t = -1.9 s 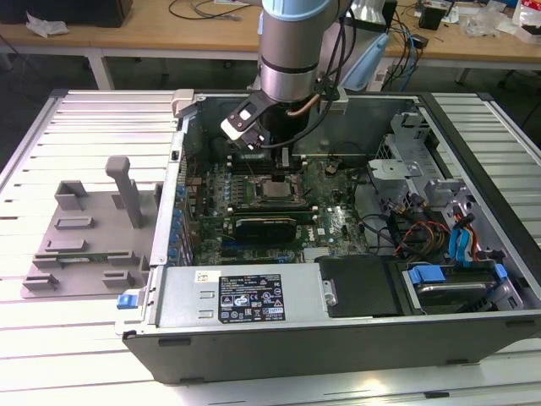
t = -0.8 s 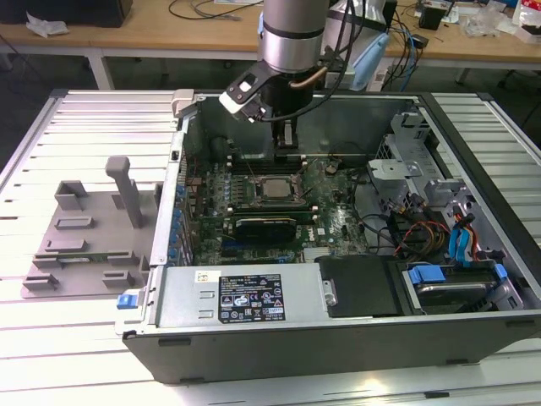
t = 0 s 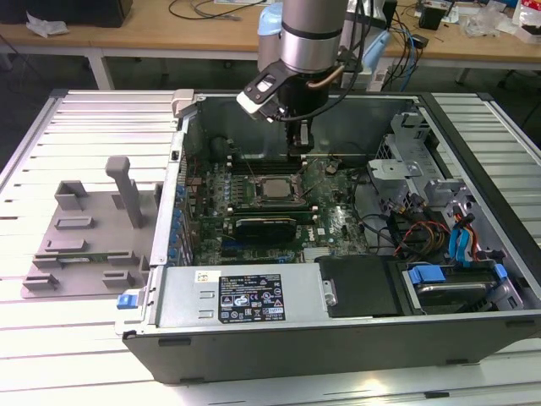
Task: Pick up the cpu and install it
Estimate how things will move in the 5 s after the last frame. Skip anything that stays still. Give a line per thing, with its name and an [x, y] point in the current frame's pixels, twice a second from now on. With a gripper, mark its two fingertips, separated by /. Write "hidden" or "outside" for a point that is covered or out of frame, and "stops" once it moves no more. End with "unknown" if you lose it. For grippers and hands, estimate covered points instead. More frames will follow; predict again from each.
metal CPU socket load plate: [298, 184] [298, 184] [298, 184] [298, 184] [298, 184] [298, 184] [298, 184] [294, 184] [285, 186] [277, 188] [277, 188]
gripper: [292, 164]/[292, 164] [303, 164]/[303, 163] [313, 164]/[313, 163] [323, 163]/[323, 163] [332, 163]/[331, 163] [331, 167]/[331, 167] [330, 172]/[330, 172] [327, 172]/[327, 172] [305, 173]/[305, 173] [294, 173]/[294, 173] [294, 174]/[294, 174]

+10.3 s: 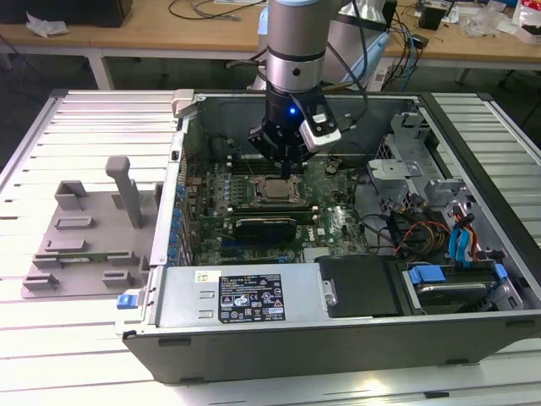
gripper: [285, 178]/[284, 178] [279, 181]/[278, 181] [275, 184]/[275, 184] [268, 187]/[268, 187] [266, 188]/[265, 188] [263, 190]/[262, 190] [262, 191]/[262, 191] [262, 192]/[261, 192] [262, 190]/[262, 190] [262, 184]/[262, 184] [262, 183]/[262, 183]

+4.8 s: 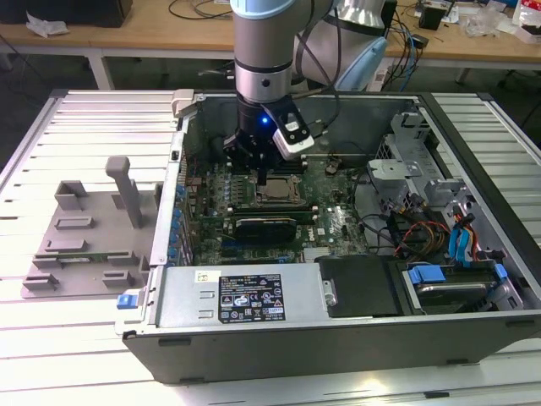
gripper: [262, 183]/[262, 183] [262, 183]/[262, 183] [263, 177]/[262, 177] [263, 169]/[263, 169] [262, 167]/[261, 167] [252, 167]/[252, 167] [249, 166]/[249, 166] [250, 164]/[249, 164] [254, 164]/[254, 164] [264, 167]/[263, 167] [277, 167]/[276, 167]

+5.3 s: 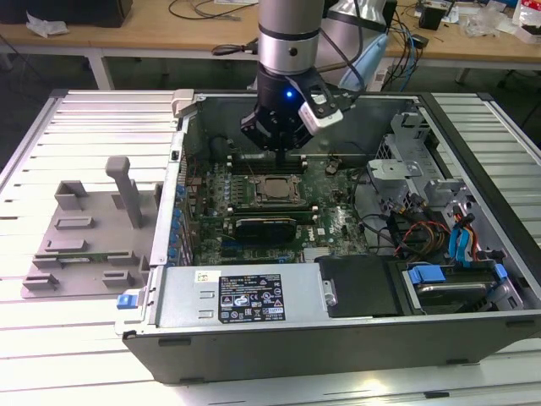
gripper: [280, 168]/[279, 168] [282, 173]/[282, 173] [283, 173]/[282, 173] [283, 173]/[282, 173] [280, 174]/[280, 174] [270, 174]/[270, 174] [260, 174]/[260, 174] [249, 174]/[249, 174] [236, 170]/[236, 170] [236, 165]/[235, 165] [236, 160]/[235, 160]

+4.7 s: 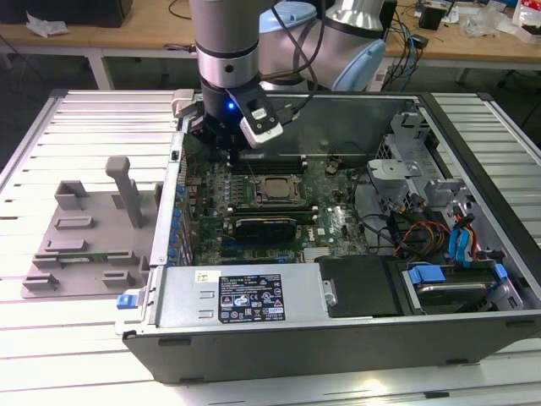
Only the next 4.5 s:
thin metal socket lever: [248, 164] [248, 164] [248, 164] [251, 163] [262, 165] [272, 167] stops
gripper: [236, 162]/[235, 162] [235, 159]/[235, 159] [235, 155]/[235, 155] [246, 156]/[245, 156] [257, 157]/[256, 157] [262, 158]/[261, 158] [263, 161]/[262, 161] [265, 164]/[265, 164] stops

